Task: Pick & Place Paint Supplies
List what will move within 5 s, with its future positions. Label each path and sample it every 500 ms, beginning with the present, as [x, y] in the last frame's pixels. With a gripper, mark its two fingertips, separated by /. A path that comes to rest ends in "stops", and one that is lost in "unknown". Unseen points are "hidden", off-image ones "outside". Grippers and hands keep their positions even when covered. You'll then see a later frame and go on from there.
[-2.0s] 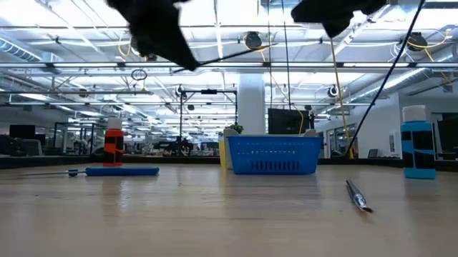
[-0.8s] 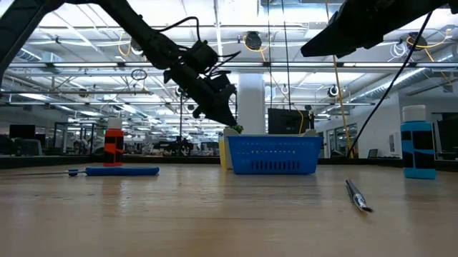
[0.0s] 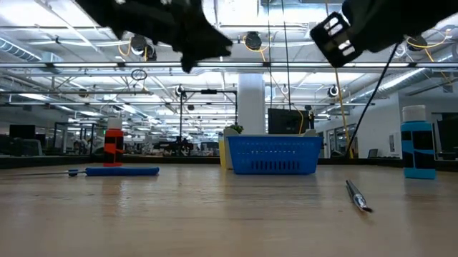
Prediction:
black paintbrush with silver ferrule: [357, 196] [357, 196] [323, 189] [305, 185] [316, 185] [314, 182] [319, 184] [324, 185] [326, 186] stops
robot's left gripper: [233, 53]/[234, 45] [222, 10]/outside [228, 33]/[227, 16] [270, 142]/[277, 132] [282, 128]/[282, 128] [279, 186]/[279, 186] [268, 204]/[268, 204] [267, 207]/[267, 208] stops
robot's right gripper: [346, 61]/[346, 61] [411, 225]/[411, 225] [319, 205]/[319, 205] [307, 53]/[307, 53] [322, 71]/[322, 71] [315, 62]/[315, 62] [348, 125]/[346, 125] [377, 198]/[363, 192] [372, 197]/[361, 192] [363, 191]/[349, 185] [383, 215]/[371, 209]

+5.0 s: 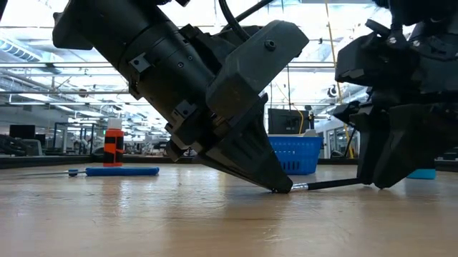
black paintbrush with silver ferrule: [329, 185] [310, 146] [291, 107] [262, 73] [253, 96] [260, 123] hidden hidden hidden hidden hidden
robot's left gripper: [265, 209]/[265, 209] [266, 207]/[267, 207] [264, 27]/[266, 24] outside [183, 80]/[185, 80] [196, 92]/[197, 91] [198, 99]/[199, 98] [196, 99]/[198, 98] [196, 99]/[198, 97] [198, 112]/[199, 111] [201, 109]/[203, 108]
robot's right gripper: [383, 215]/[371, 209] [384, 219]/[383, 219] [344, 166]/[344, 166] [284, 93]/[284, 93] [266, 101]/[266, 101] [264, 130]/[265, 130] [294, 93]/[295, 98] [397, 88]/[388, 93] [415, 118]/[402, 119] [412, 114]/[398, 116] [391, 82]/[382, 92]

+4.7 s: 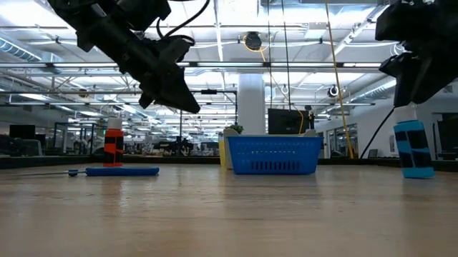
blue-handled scissors: [92, 172] [92, 172] [92, 172] [92, 172] [124, 177] [135, 178] [136, 178] [147, 179] [160, 179] [173, 179] [176, 179]
robot's left gripper: [200, 111]/[202, 109] [201, 109]/[203, 108] [188, 124]/[189, 123] [124, 156]/[126, 157] [184, 179]/[185, 178] [169, 147]/[169, 146] [75, 192]/[75, 193] [88, 160]/[88, 160] [84, 208]/[84, 208] [92, 215]/[92, 215] [95, 215]/[95, 215]
robot's right gripper: [412, 112]/[398, 114] [372, 58]/[363, 71] [353, 18]/[334, 40] [355, 20]/[334, 43] [353, 16]/[332, 39] [353, 16]/[332, 39] [290, 24]/[279, 39] [226, 97]/[223, 97] [223, 120]/[219, 117] [238, 181]/[230, 171] [250, 190]/[240, 180]

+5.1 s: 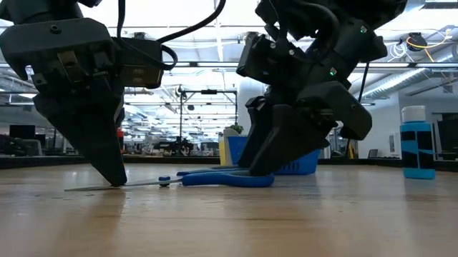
blue-handled scissors: [176, 179] [189, 179] [202, 179] [225, 68] [269, 101] [285, 124] [282, 139] [281, 148] stops
blue paint bottle: [417, 143] [417, 143] [417, 143] [417, 143] [417, 143] [417, 143] [417, 143] [417, 143] [417, 143] [414, 142] [409, 137]
robot's left gripper: [95, 215]/[95, 215] [97, 214]/[97, 214] [105, 169]/[104, 168] [174, 19]/[173, 17] [196, 25]/[196, 22] [194, 43]/[195, 41] [194, 46]/[194, 44] [194, 51]/[195, 49] [198, 57]/[198, 55] stops
robot's right gripper: [249, 189]/[240, 179] [256, 219]/[250, 211] [254, 196]/[250, 192] [257, 90]/[254, 90] [297, 102]/[297, 101] [297, 124]/[298, 123] [288, 122]/[291, 117] [379, 94]/[375, 97] [420, 106]/[410, 107] [425, 132]/[414, 130] [416, 131]/[410, 130]

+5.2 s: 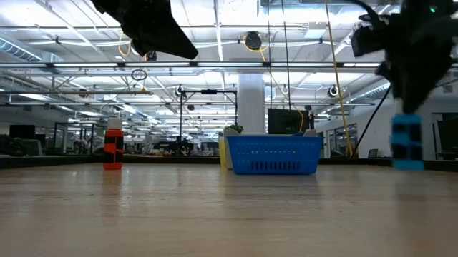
blue paint bottle: [406, 135] [341, 126] [300, 126] [296, 137] [293, 142] stops
robot's right gripper: [408, 125]/[403, 125] [314, 70]/[312, 73] [298, 123]/[297, 122] [292, 132]/[291, 131] [304, 93]/[304, 96] outside outside outside outside outside [442, 42]/[419, 57]

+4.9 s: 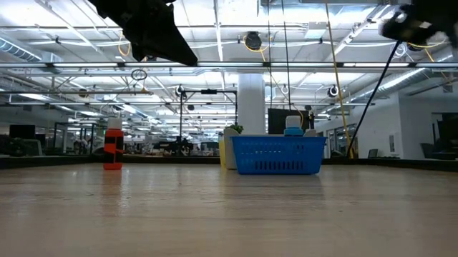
yellow paint bottle: hidden [303, 89] [309, 111] [310, 120] [316, 126] [319, 136] [319, 141] stops
red-orange paint bottle: [113, 144] [113, 144] [113, 144] [113, 144] [113, 144] [113, 144] [113, 144] [113, 144] [113, 144] [113, 144] [127, 137]
blue plastic basket: [278, 154] [278, 154] [278, 154] [279, 154] [283, 155] [287, 155] stops
robot's left gripper: [197, 63]/[198, 61] [197, 63]/[198, 62] [196, 65]/[197, 63] [196, 65]/[197, 63] [196, 65]/[197, 63] [196, 65]/[197, 63] [192, 71]/[193, 69] [162, 79]/[170, 78] [117, 113]/[135, 113] [110, 129]/[125, 131] [113, 130]/[120, 131]
robot's right gripper: outside [309, 75]/[305, 78] [314, 101]/[310, 102] [314, 109]/[309, 110] [322, 117]/[316, 118] [327, 130]/[320, 130] [319, 128]/[307, 129] [324, 68]/[319, 80] [330, 52]/[320, 67] [332, 65]/[322, 78] [332, 65]/[322, 78]

